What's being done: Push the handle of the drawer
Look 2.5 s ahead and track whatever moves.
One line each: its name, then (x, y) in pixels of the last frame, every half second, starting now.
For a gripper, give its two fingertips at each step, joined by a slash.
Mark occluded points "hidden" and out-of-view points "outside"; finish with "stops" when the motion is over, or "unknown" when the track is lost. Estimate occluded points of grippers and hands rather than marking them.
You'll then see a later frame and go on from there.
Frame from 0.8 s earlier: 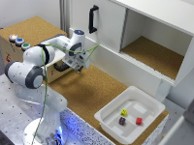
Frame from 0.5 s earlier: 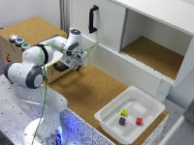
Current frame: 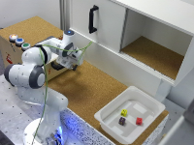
wooden drawer with black handle: (53, 62) (47, 57) (42, 53) stops
gripper: (71, 63)/(71, 63) (63, 60)/(63, 60) (57, 56)/(57, 56) (59, 57)/(59, 57) (69, 62)/(64, 59) (86, 71)/(78, 66)

